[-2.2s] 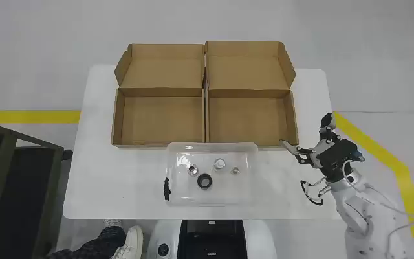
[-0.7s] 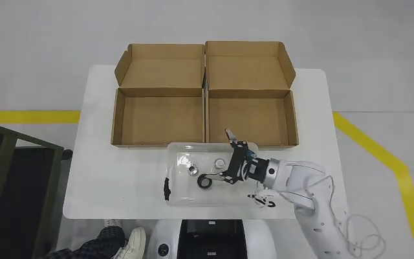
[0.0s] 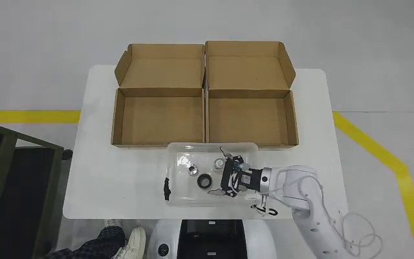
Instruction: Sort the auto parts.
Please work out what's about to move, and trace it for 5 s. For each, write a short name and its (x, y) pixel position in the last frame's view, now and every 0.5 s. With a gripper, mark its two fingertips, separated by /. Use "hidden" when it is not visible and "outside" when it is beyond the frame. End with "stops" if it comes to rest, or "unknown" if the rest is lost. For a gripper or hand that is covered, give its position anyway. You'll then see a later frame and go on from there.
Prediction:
small white spray bottle: (219, 164) (219, 164) (219, 164) (218, 160) (217, 152) (223, 130) (233, 123) (234, 127) (229, 118) (227, 109) (226, 110)
robot's right gripper: (209, 196)/(218, 151) (212, 189)/(222, 151) (214, 175)/(219, 157) (214, 171)/(218, 159) (210, 164)/(215, 151) (217, 140)/(225, 124) (228, 135)/(237, 113) (232, 141)/(239, 119) (223, 131)/(230, 113) (221, 114)/(228, 102) (223, 113)/(229, 104)

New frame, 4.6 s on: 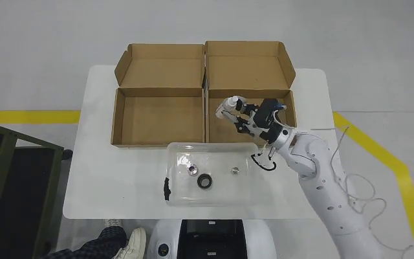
small white spray bottle: (226, 107) (226, 110) (223, 111) (222, 113) (224, 117) stops
robot's right gripper: (222, 112)/(229, 101) (222, 114)/(228, 105) (218, 113)/(224, 105) (217, 116)/(223, 107) (212, 128)/(234, 97) (210, 136)/(231, 97) (209, 166)/(224, 121) (220, 192)/(230, 147) (229, 198)/(235, 154) (232, 188)/(236, 159) (234, 181)/(236, 162)

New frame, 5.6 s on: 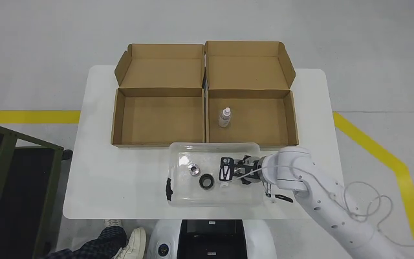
small metal part with yellowish cap: (237, 171) (233, 169) (218, 159) (205, 145) (201, 137) (213, 128) (221, 124) (222, 124) (220, 122) (240, 116) (252, 114)
robot's right gripper: (233, 176)/(234, 165) (228, 172)/(228, 166) (214, 160)/(215, 155) (201, 149)/(202, 143) (198, 141)/(200, 133) (207, 135)/(210, 127) (218, 131)/(222, 121) (219, 130)/(224, 120) (217, 125)/(221, 117) (234, 117)/(237, 112) (250, 115)/(253, 111)

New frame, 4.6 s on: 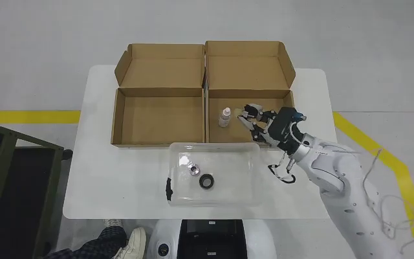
small metal part with yellowish cap: (245, 114) (254, 114) (248, 117) (245, 117) (242, 116) stops
robot's right gripper: (238, 116)/(242, 111) (248, 115)/(251, 112) (242, 118)/(244, 114) (240, 118)/(243, 115) (237, 118)/(240, 113) (236, 116)/(246, 101) (225, 132)/(234, 112) (205, 163)/(210, 140) (196, 184)/(197, 160) (206, 194)/(205, 169) (212, 196)/(212, 169)

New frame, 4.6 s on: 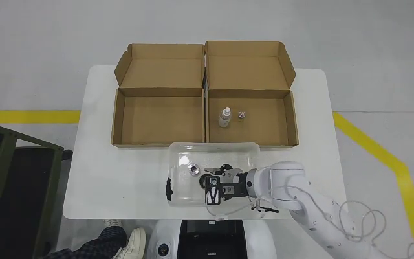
black cylindrical bushing: (206, 181) (206, 181) (206, 181) (206, 178) (206, 172) (206, 167) (202, 156) (195, 141) (192, 130) (191, 127) (191, 124)
robot's right gripper: (208, 196)/(208, 169) (211, 195)/(211, 169) (206, 194)/(206, 167) (203, 189)/(203, 172) (202, 186)/(203, 169) (206, 177)/(207, 158) (200, 166)/(203, 145) (190, 152)/(193, 129) (186, 144)/(191, 118) (185, 141)/(190, 115) (185, 137)/(190, 114)

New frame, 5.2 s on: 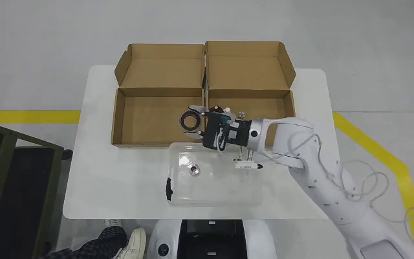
black cylindrical bushing: (190, 120) (189, 115) (186, 118) (185, 121) (185, 124) (185, 127) stops
robot's right gripper: (184, 133)/(189, 111) (184, 126)/(189, 108) (181, 129)/(186, 113) (181, 132)/(185, 117) (181, 133)/(184, 119) (181, 135)/(185, 121) (182, 136)/(186, 120) (177, 132)/(182, 112) (174, 151)/(177, 127) (182, 174)/(184, 151) (188, 179)/(188, 157)

